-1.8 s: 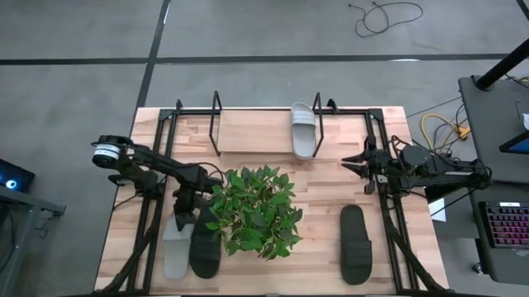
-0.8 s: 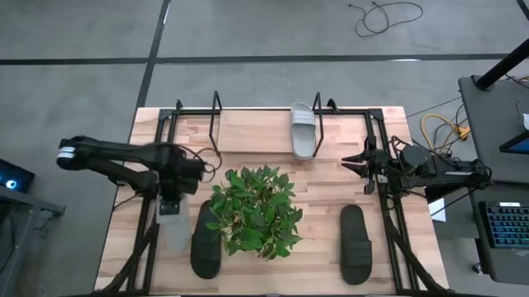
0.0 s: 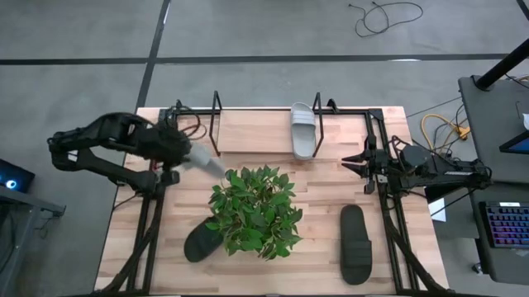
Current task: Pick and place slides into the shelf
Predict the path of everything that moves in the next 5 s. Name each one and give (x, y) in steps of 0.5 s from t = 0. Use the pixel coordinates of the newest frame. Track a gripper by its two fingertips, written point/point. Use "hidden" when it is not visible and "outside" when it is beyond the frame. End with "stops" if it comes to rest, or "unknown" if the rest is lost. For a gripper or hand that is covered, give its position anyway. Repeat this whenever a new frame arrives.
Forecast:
white slide sandal: (200, 160) (229, 139) (253, 125) (270, 111) (290, 96) (296, 89) (289, 85) (279, 94) (275, 110) (274, 122) (276, 130)
robot's left gripper: (190, 157)/(190, 157) (217, 143)/(217, 143) (239, 130)/(239, 130) (253, 116)/(253, 116) (274, 104)/(274, 104) (276, 98)/(276, 98) (268, 89)/(268, 89) (254, 90)/(254, 90) (257, 111)/(257, 111) (254, 119)/(254, 119) (256, 126)/(256, 126)
robot's right gripper: (341, 163)/(341, 160) (340, 162)/(340, 159) (335, 158)/(335, 154) (330, 161)/(332, 147) (318, 161)/(320, 145) (300, 139)/(306, 123) (298, 139)/(303, 124) (307, 161)/(311, 150) (310, 165)/(312, 158) stops

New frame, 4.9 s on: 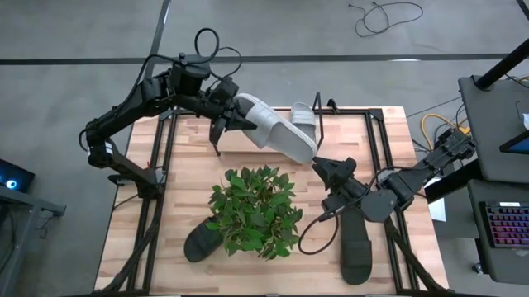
white slide sandal: (275, 129) (280, 134) (281, 137) (282, 138) (280, 139) (279, 140) (282, 137) (284, 140) (285, 139) (291, 131) (303, 118)
robot's left gripper: (254, 126)/(254, 126) (260, 134)/(260, 134) (261, 139)/(261, 139) (260, 138)/(260, 138) (259, 135)/(259, 135) (260, 132)/(260, 132) (263, 131)/(263, 131) (267, 134)/(267, 134) (267, 132)/(267, 132) (274, 118)/(273, 123) (274, 98)/(273, 113)
robot's right gripper: (313, 163)/(314, 157) (312, 165)/(313, 159) (313, 168)/(311, 164) (316, 165)/(313, 162) (318, 167)/(315, 165) (316, 168)/(313, 166) (314, 168)/(311, 166) (308, 166)/(305, 162) (305, 162)/(305, 161) (307, 158)/(307, 157) (325, 140)/(325, 139)

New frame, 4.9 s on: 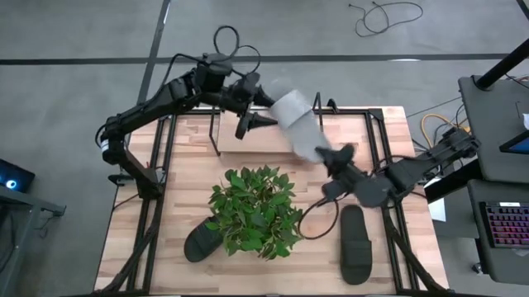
white slide sandal: (298, 121) (321, 103) (327, 101) (329, 104) (334, 100) (321, 87) (307, 90) (296, 105) (290, 112) (286, 115) (283, 120)
robot's left gripper: (275, 105)/(274, 119) (256, 78)/(259, 94) (231, 83)/(235, 99) (213, 88)/(218, 104) (209, 91)/(215, 107) (211, 93)/(217, 108) (212, 93)/(217, 108) (212, 93)/(218, 108) (212, 96)/(217, 111) stops
robot's right gripper: (317, 148)/(317, 146) (338, 130)/(339, 128) (326, 135)/(328, 133) (317, 140)/(319, 139) (329, 121)/(331, 120) (319, 103)/(320, 101) (306, 102)/(307, 100) (295, 113)/(295, 111) (289, 122)/(290, 121) (285, 127)/(286, 126) (283, 137)/(284, 136)

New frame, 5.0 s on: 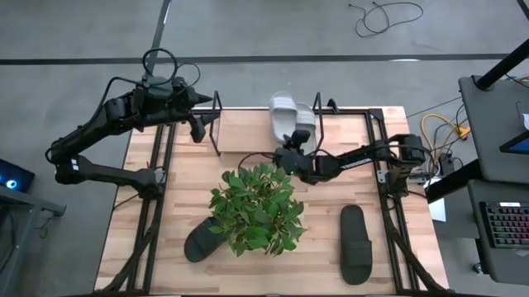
white slide sandal: (283, 120) (280, 122) (282, 131) stops
robot's right gripper: (283, 137)/(284, 136) (280, 140)/(281, 139) (281, 144)/(282, 142) (280, 146)/(281, 144) (278, 150)/(278, 149) (281, 151)/(281, 150) (283, 158)/(285, 150) (286, 165)/(289, 155) (293, 163)/(294, 153) (287, 147)/(288, 138) (286, 137)/(287, 128)

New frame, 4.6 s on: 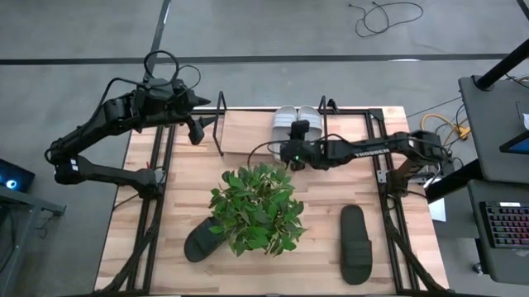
robot's right gripper: (287, 142)/(287, 133) (286, 137)/(286, 128) (286, 129)/(286, 121) (289, 125)/(289, 121) (292, 123)/(292, 123) (294, 121)/(294, 121) (294, 119)/(294, 119) (296, 122)/(296, 122) (297, 122)/(297, 121) (298, 122)/(298, 121) (297, 124)/(298, 117)

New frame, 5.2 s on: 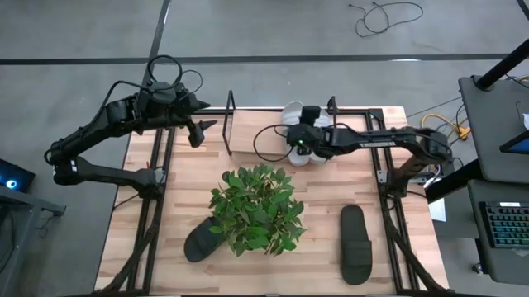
robot's right gripper: (298, 124)/(299, 117) (298, 126)/(299, 119) (299, 130)/(300, 123) (298, 137)/(297, 130) (295, 132)/(294, 127) (296, 123)/(296, 123) (299, 123)/(299, 123) (300, 124)/(300, 124) (299, 127)/(301, 121) stops

